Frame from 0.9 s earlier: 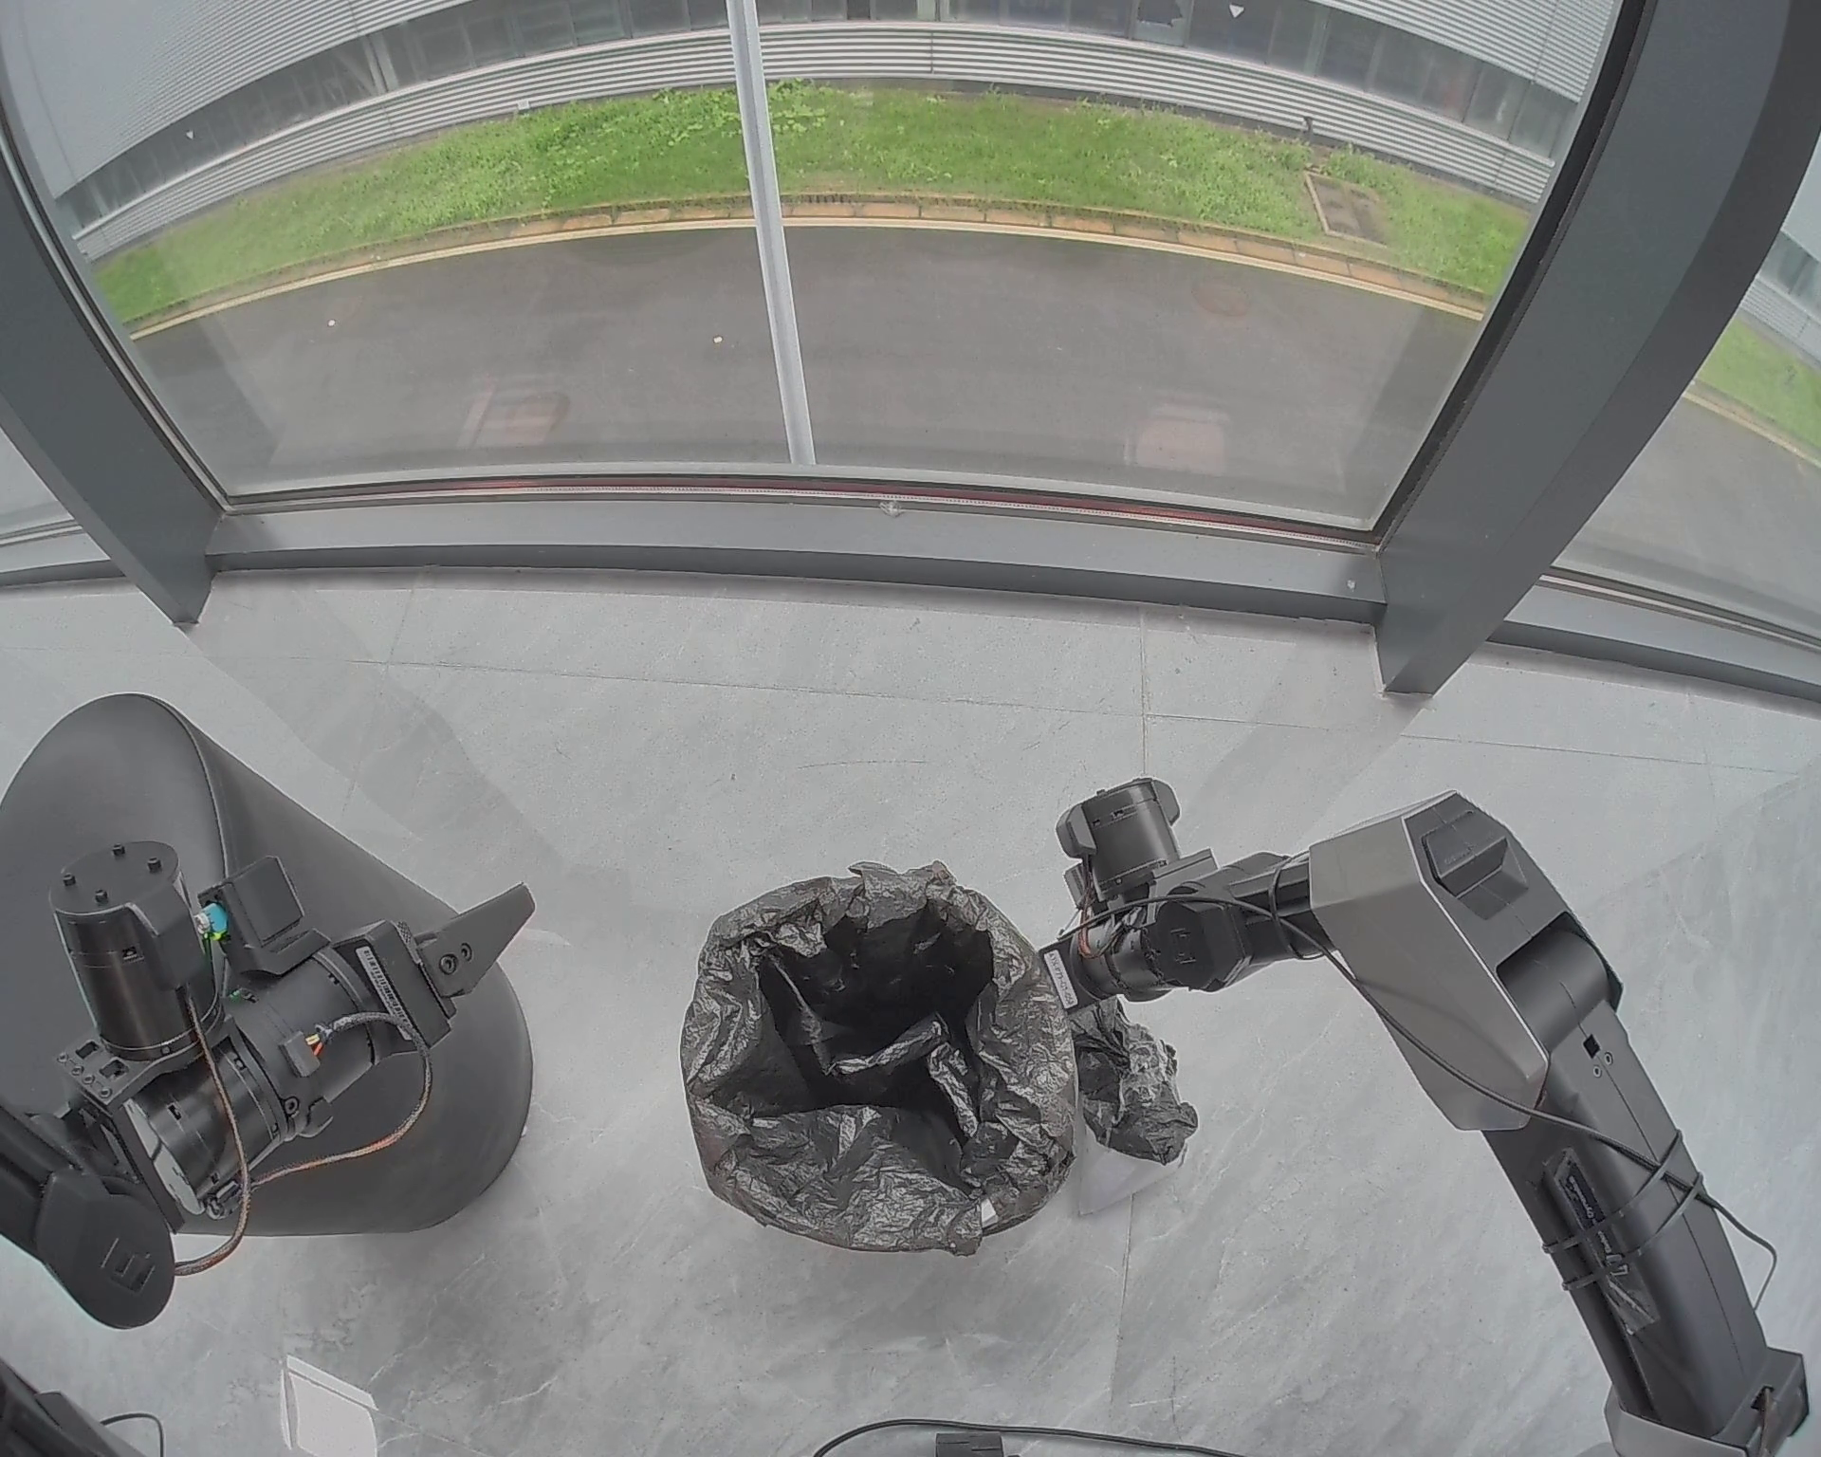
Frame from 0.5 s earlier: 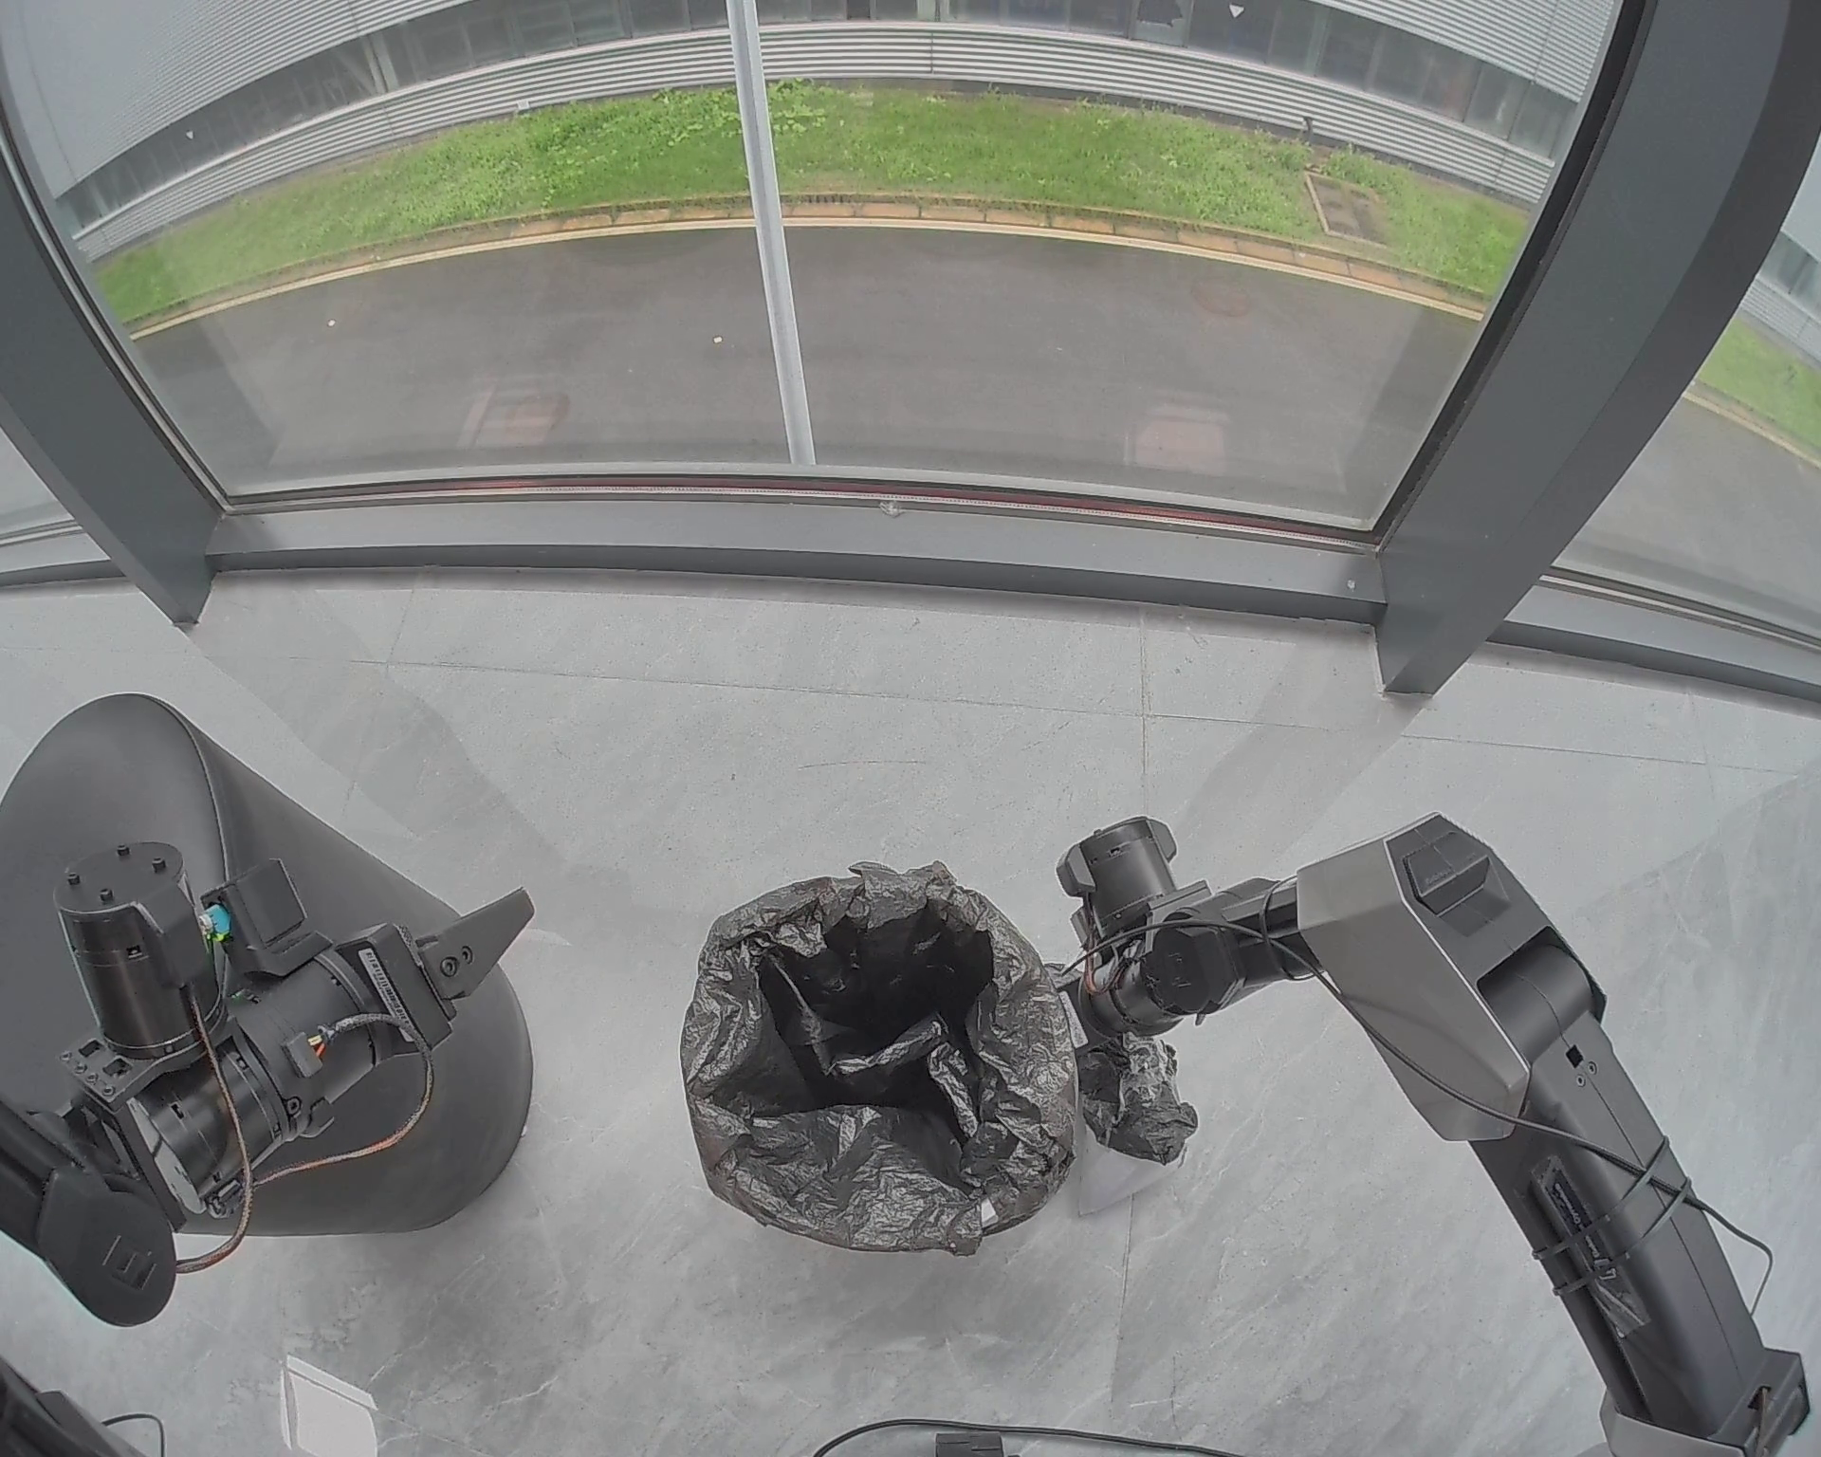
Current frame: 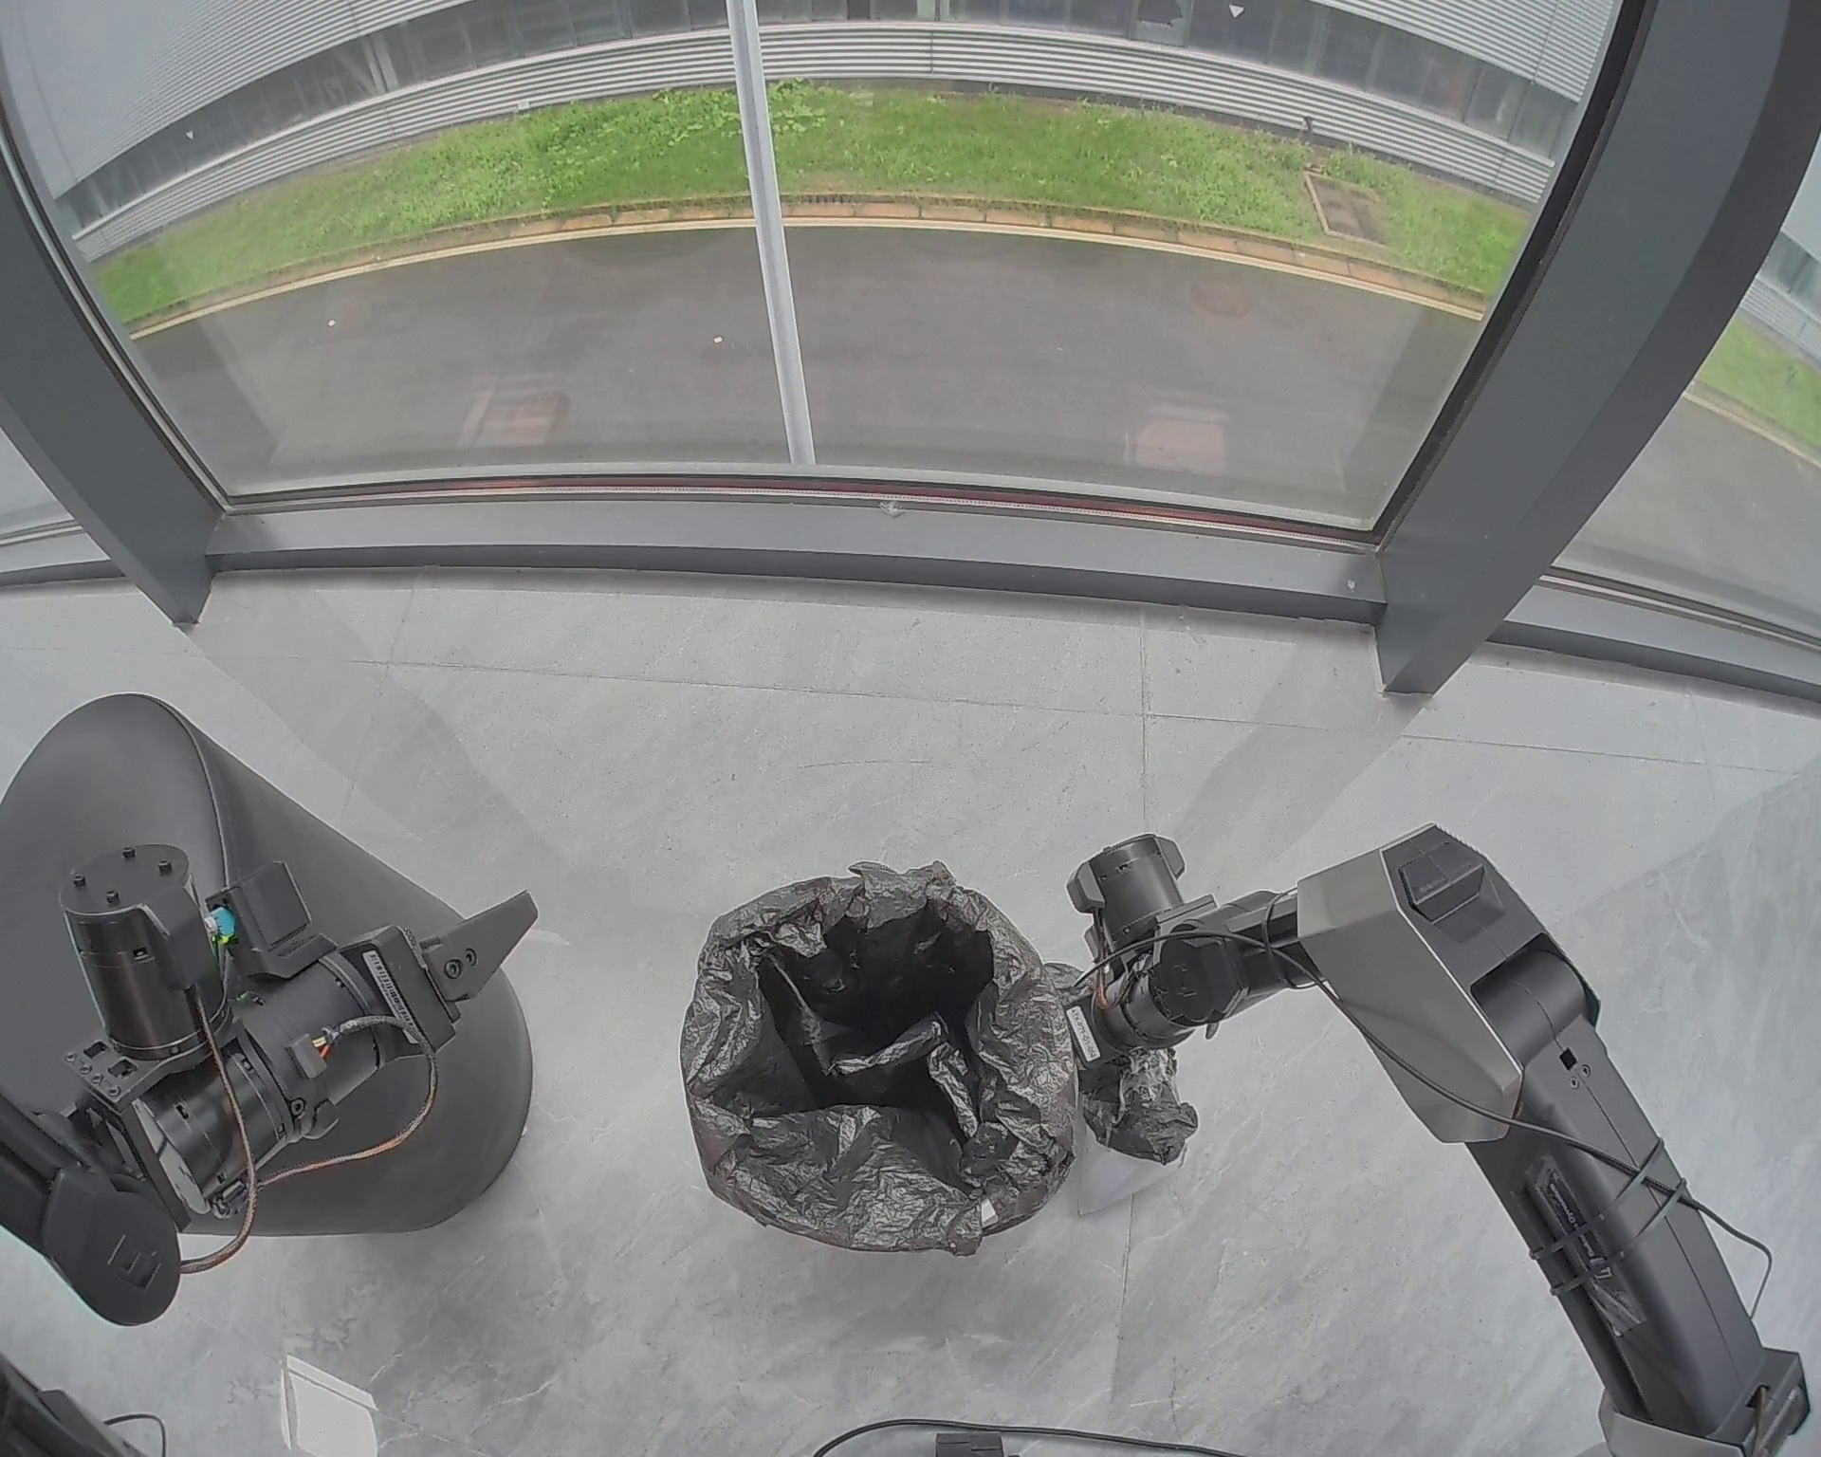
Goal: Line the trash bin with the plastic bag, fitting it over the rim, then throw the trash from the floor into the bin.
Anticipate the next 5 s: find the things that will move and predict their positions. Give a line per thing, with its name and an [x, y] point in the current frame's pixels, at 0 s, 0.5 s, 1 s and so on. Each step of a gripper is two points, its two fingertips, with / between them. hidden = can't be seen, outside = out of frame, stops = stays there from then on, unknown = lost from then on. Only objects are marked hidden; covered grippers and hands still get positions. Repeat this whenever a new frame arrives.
crumpled black and white plastic trash: [1130, 1098] [1132, 1101] [1150, 980] [1180, 777] [1173, 629] [1023, 702] [905, 796] [860, 913] [882, 1025] [879, 1072] [885, 1101]
robot's left gripper: [420, 944]/[531, 911] [404, 923]/[513, 888] [358, 848]/[455, 814] [319, 811]/[404, 780] [254, 902]/[315, 902] [57, 1091]/[95, 1115] [119, 1189]/[208, 1233] [68, 1196]/[186, 1243] [33, 1210]/[144, 1234] stops
robot's right gripper: [1058, 1047]/[1151, 1005] [1106, 1038]/[1111, 1037] [1110, 1009]/[1115, 1007] [1120, 781]/[1126, 780] [1197, 518]/[1205, 517] [1071, 526]/[1081, 526] [850, 698]/[860, 697] [832, 839]/[841, 837] [818, 952]/[889, 932] [758, 1007]/[921, 959] [758, 1092]/[904, 1046]

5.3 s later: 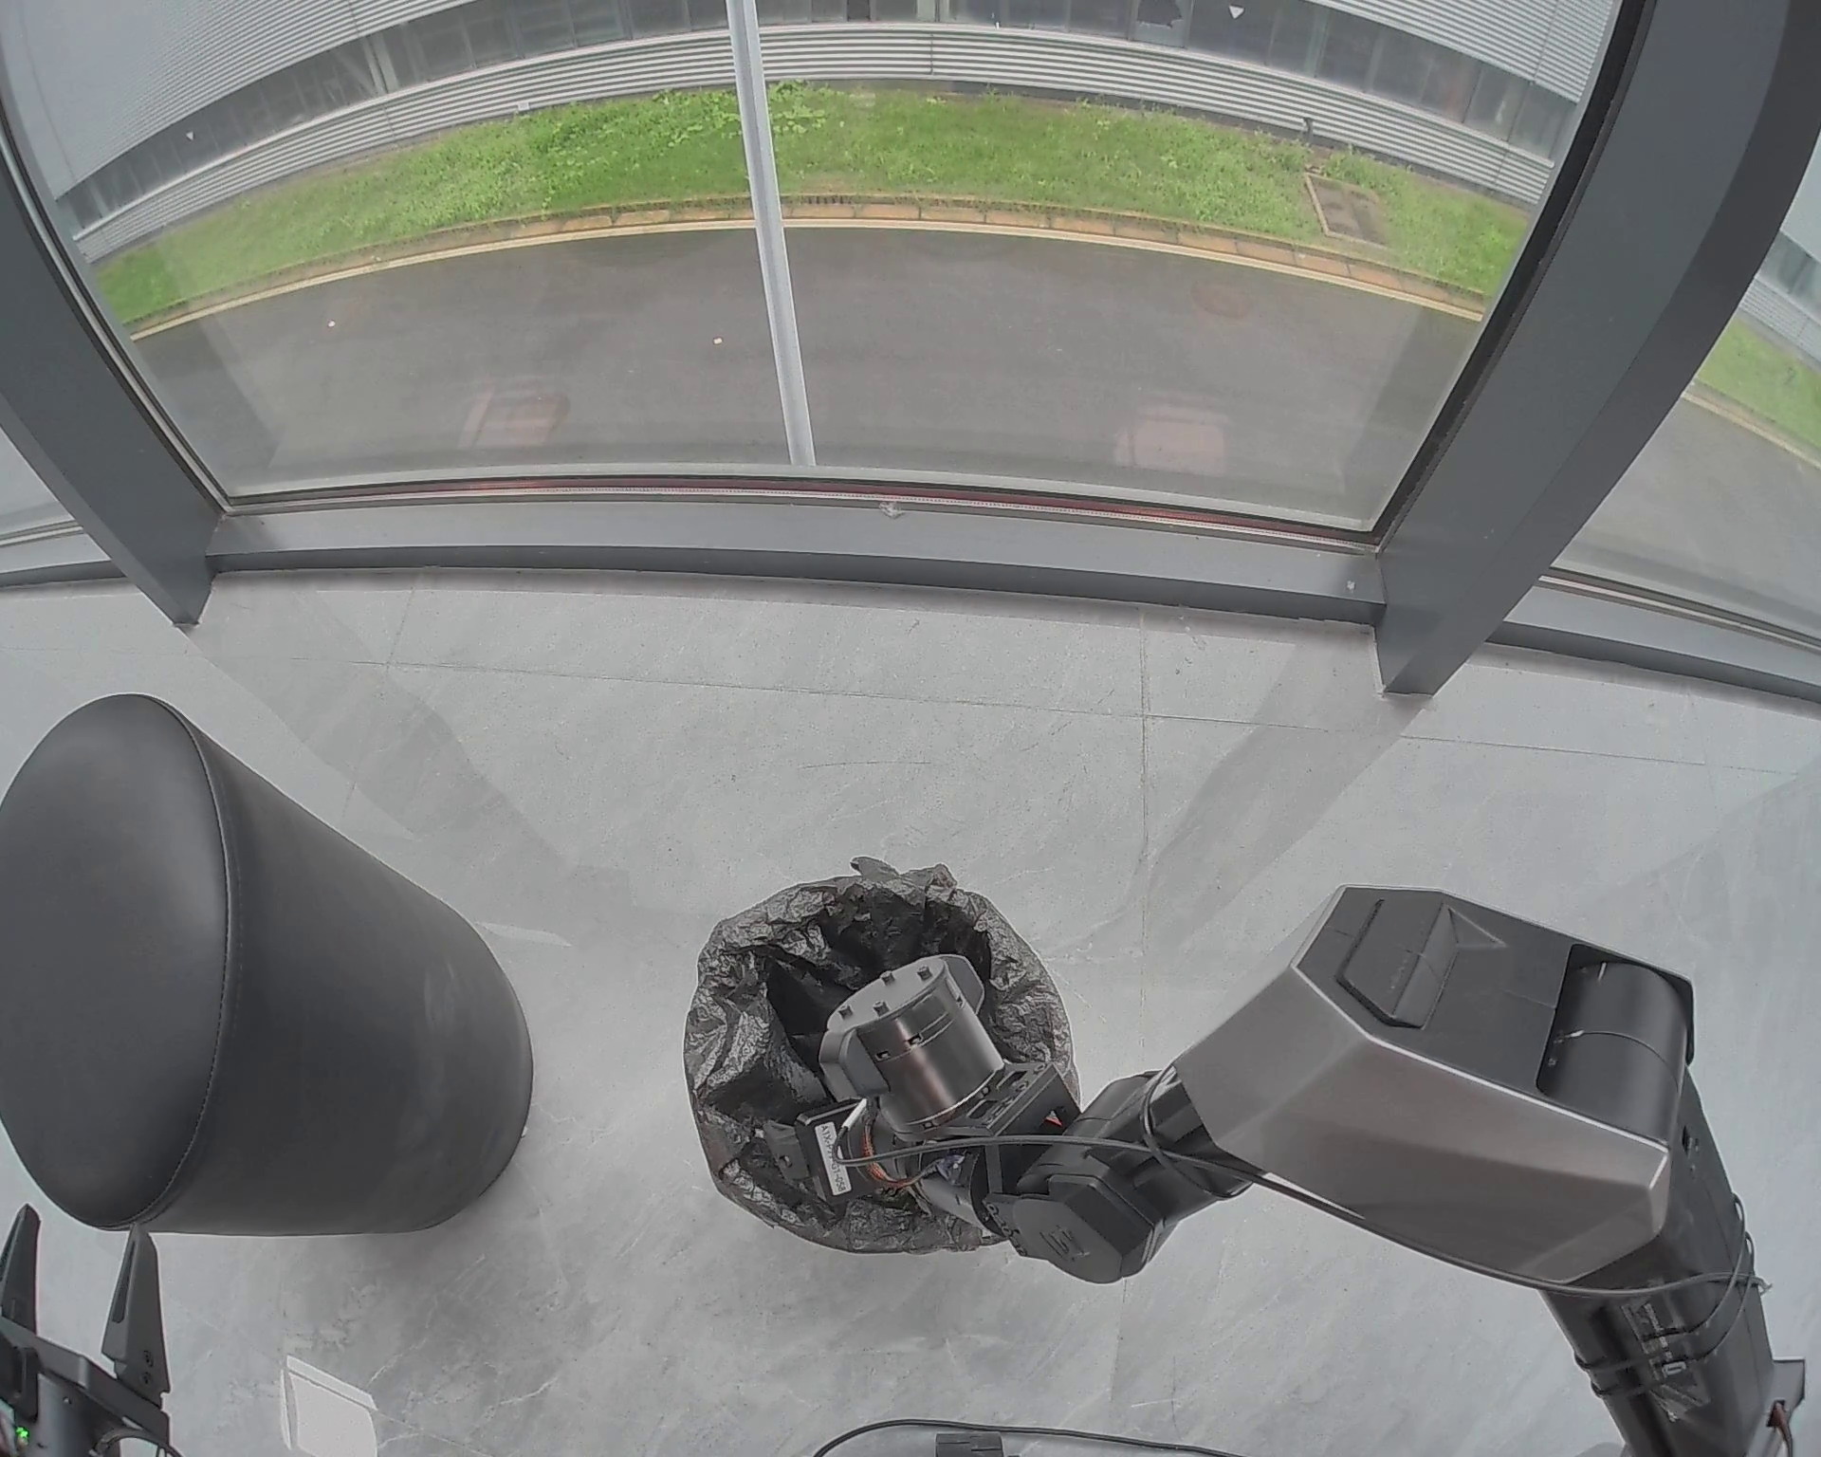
robot's left gripper: [42, 1214]/[147, 1236] [47, 1215]/[152, 1238] [59, 1217]/[163, 1245] [100, 1225]/[213, 1285] [132, 1244]/[261, 1330] [134, 1253]/[266, 1335] [129, 1251]/[261, 1331] [92, 1242]/[222, 1308] stops
robot's right gripper: [778, 1126]/[914, 1082] [804, 1072]/[936, 1035] [853, 904]/[1013, 874] [1331, 625]/[1482, 635] [1777, 727]/outside outside outside outside [1760, 1181]/outside [1732, 1208]/outside [1725, 1214]/outside

